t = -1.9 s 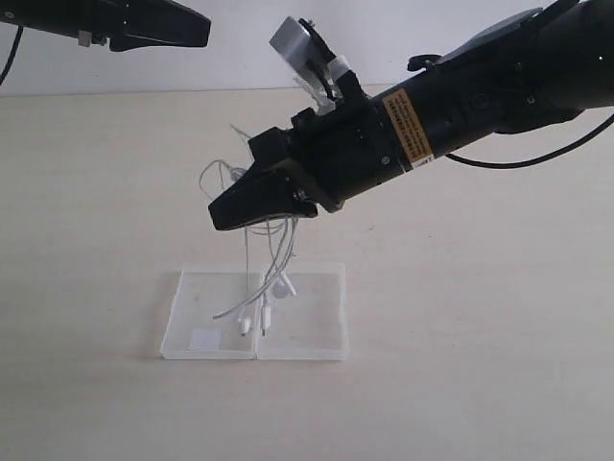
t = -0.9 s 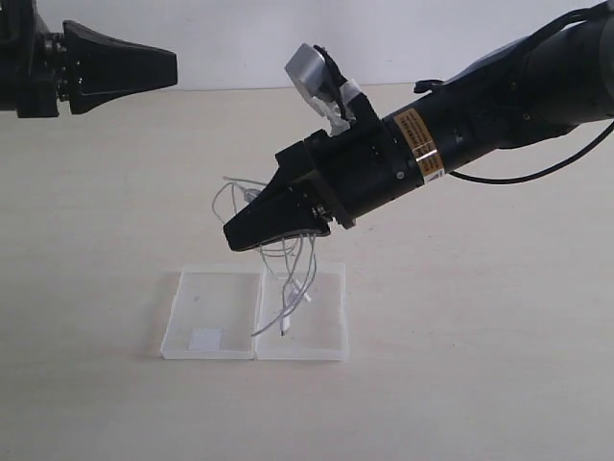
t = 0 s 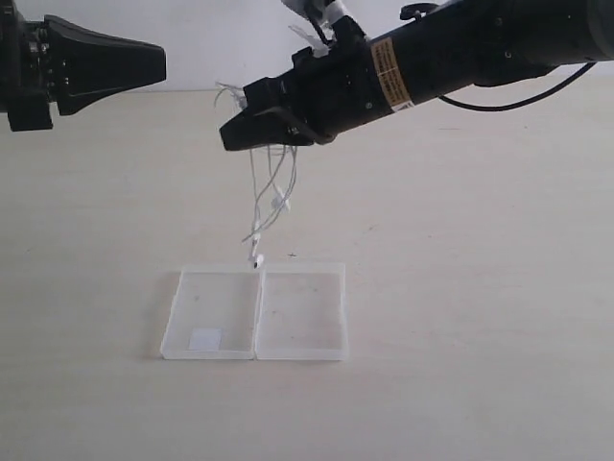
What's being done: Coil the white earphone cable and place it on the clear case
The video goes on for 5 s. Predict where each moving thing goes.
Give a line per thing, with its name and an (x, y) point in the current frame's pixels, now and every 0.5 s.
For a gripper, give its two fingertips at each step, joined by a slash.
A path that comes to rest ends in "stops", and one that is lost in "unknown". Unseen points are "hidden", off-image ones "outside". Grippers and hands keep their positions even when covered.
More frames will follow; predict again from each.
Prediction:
white earphone cable: (263, 173) (264, 165) (293, 156) (323, 147) (317, 206) (289, 239) (280, 239) (282, 204) (260, 215) (256, 250) (276, 274)
robot's left gripper: (175, 64)/(175, 64) (133, 141)/(134, 141) stops
robot's right gripper: (219, 143)/(220, 143) (222, 155)/(223, 155) (181, 158)/(181, 158) (218, 87)/(219, 87) (284, 192)/(284, 192) (254, 243)/(255, 242) (260, 245)/(261, 244) (249, 211)/(249, 210) (219, 218)/(220, 217) (236, 237)/(236, 237) (262, 281)/(262, 280)

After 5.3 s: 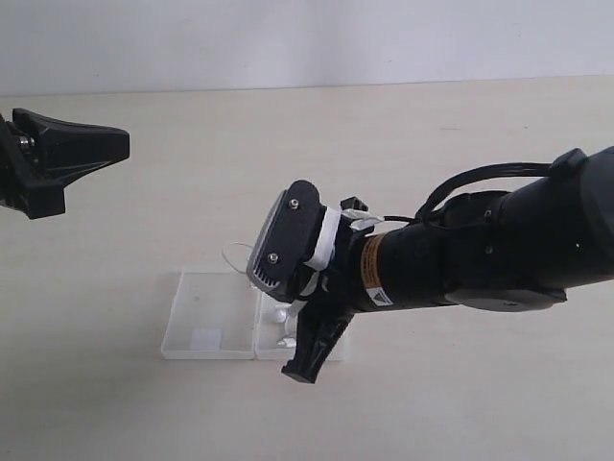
white earphone cable: (286, 290) (291, 303) (286, 302) (286, 300) (288, 296) (289, 291) (287, 290) (286, 290) (289, 290) (295, 284) (295, 285)
robot's right gripper: (273, 291)/(273, 290) (290, 306)/(290, 306) (287, 298)/(287, 297) (298, 315)/(298, 315) (293, 308)/(290, 285) (301, 324)/(293, 266) (310, 329)/(300, 271) (309, 319)/(301, 258) (307, 324)/(302, 264) (311, 327)/(316, 255) (319, 335)/(325, 260)

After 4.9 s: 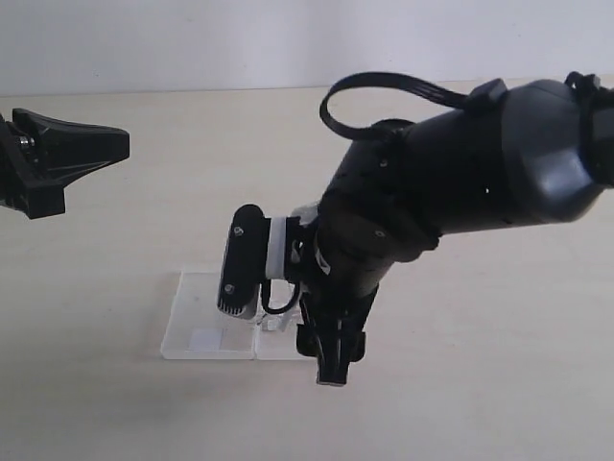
robot's left gripper: (133, 143)/(133, 143) (133, 143)/(133, 143) (133, 143)/(133, 143) (133, 143)/(133, 143) (133, 143)/(133, 143) (133, 143)/(133, 143) (133, 143)/(133, 143) (133, 143)/(133, 143) (168, 206)/(169, 206) (208, 150)/(214, 188) (253, 180)/(253, 218)
robot's right gripper: (320, 348)/(326, 273) (313, 338)/(335, 266) (257, 308)/(301, 244) (296, 324)/(337, 259) (359, 349)/(390, 278) (301, 334)/(336, 268) (290, 343)/(317, 276) (281, 328)/(310, 260) (275, 338)/(304, 271) (272, 345)/(298, 277) (271, 350)/(295, 281)

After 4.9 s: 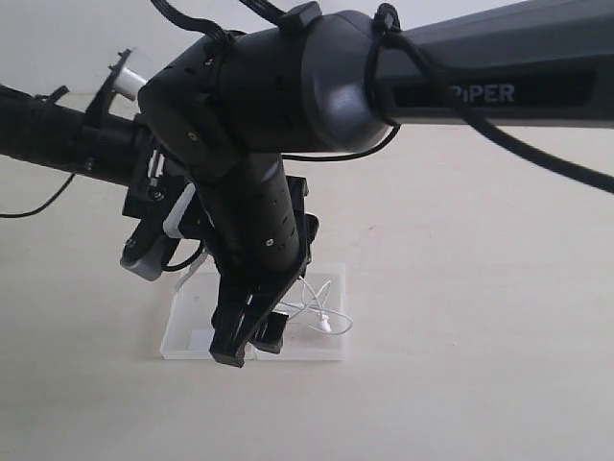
white earphone cable: (290, 296) (290, 296) (290, 296) (290, 296) (290, 296) (290, 296) (290, 296) (290, 296) (283, 310) (279, 311) (272, 313)
robot's left gripper: (234, 166)/(236, 204) (297, 222)/(289, 267) (306, 252)/(306, 256) (295, 244)/(295, 244) (277, 227)/(275, 245) (307, 225)/(304, 267) (316, 252)/(316, 256) (300, 240)/(301, 241) (291, 234)/(291, 235) (279, 247)/(279, 248) (259, 256)/(259, 257)
robot's right gripper: (270, 350)/(295, 281) (270, 355)/(294, 286) (269, 353)/(293, 285) (267, 352)/(295, 284) (267, 352)/(295, 284) (268, 352)/(294, 284) (268, 352)/(294, 284) (268, 352)/(294, 284) (287, 320)/(313, 253) (302, 272)/(323, 204) (324, 225)/(353, 160)

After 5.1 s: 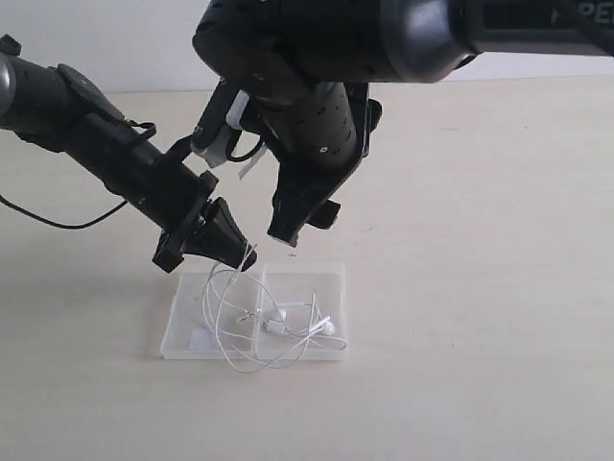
robot's left gripper: (255, 264)/(255, 265) (246, 241)/(242, 278) (231, 226)/(226, 255) (238, 196)/(238, 196) (211, 165)/(211, 165) (136, 164)/(136, 164) (123, 164)/(123, 164) outside outside outside outside
robot's right gripper: (325, 221)/(354, 157) (315, 216)/(344, 152) (314, 216)/(344, 152) (305, 181)/(325, 145) (338, 154)/(338, 153) (354, 182)/(354, 181) stops

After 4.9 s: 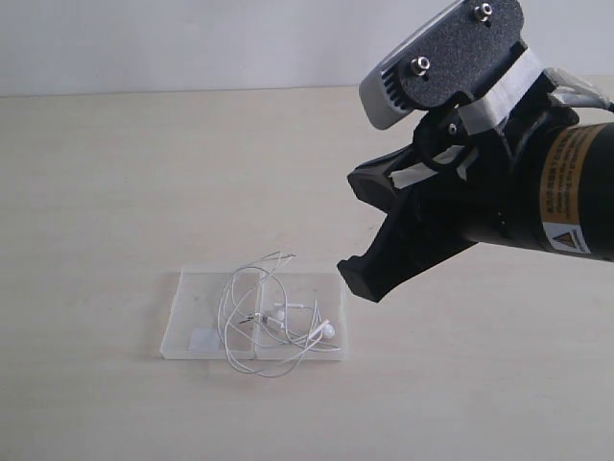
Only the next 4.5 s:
robot's right gripper: (355, 183)/(356, 183) (355, 183)/(356, 183) (443, 114)/(444, 114) outside outside outside outside stops

